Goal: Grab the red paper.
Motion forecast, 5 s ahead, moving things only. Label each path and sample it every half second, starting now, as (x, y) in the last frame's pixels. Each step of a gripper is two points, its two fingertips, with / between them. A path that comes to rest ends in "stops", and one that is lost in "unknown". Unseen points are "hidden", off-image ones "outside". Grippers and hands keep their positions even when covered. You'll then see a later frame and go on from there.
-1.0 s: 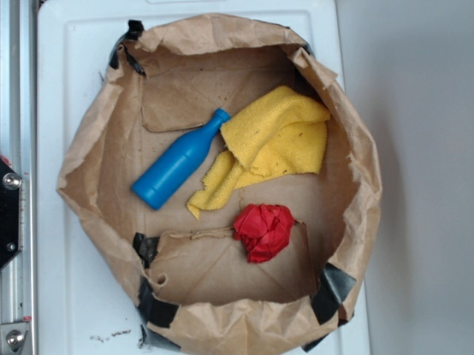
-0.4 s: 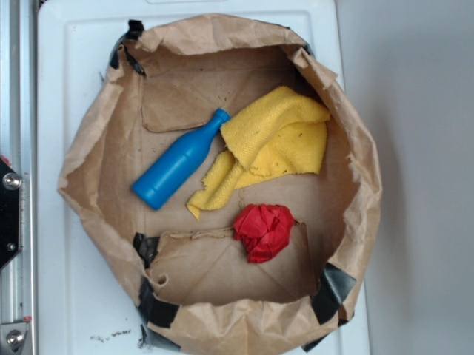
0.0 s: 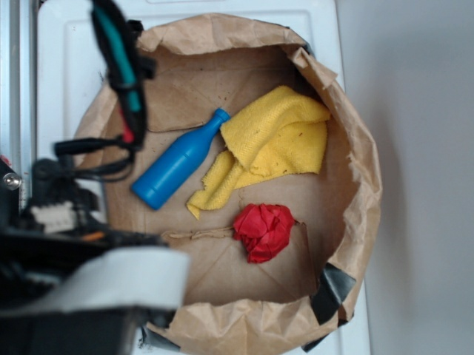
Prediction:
crumpled red paper: (262, 232) (262, 232) (262, 232) hidden (262, 232) (264, 232) (273, 232) (290, 245) hidden (305, 274) (305, 274)
black robot gripper: (93, 325)/(89, 214) (189, 303)/(187, 198) (251, 270)/(251, 172) (244, 261)/(245, 166) (221, 246)/(224, 159) (226, 282)/(228, 191) (252, 296)/(250, 206) (258, 302)/(255, 219) (270, 300)/(268, 207) (286, 287)/(284, 194) (276, 288)/(276, 200)

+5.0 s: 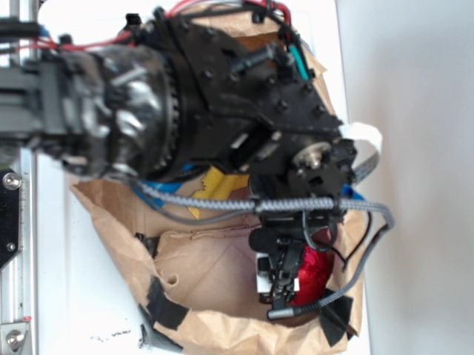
crumpled red paper: (305, 274) (310, 282) (313, 289) (300, 276) (297, 273) (297, 273) (297, 273) (296, 274) (295, 274) hidden (330, 288)
black robot gripper: (276, 288)/(276, 200) (287, 296)/(279, 206) (293, 303)/(287, 216) (267, 288)/(270, 193) (251, 265)/(259, 172) (249, 266)/(257, 173) (231, 268)/(250, 181) (235, 296)/(267, 206) (267, 319)/(294, 227) (301, 321)/(318, 245) (318, 314)/(332, 259)

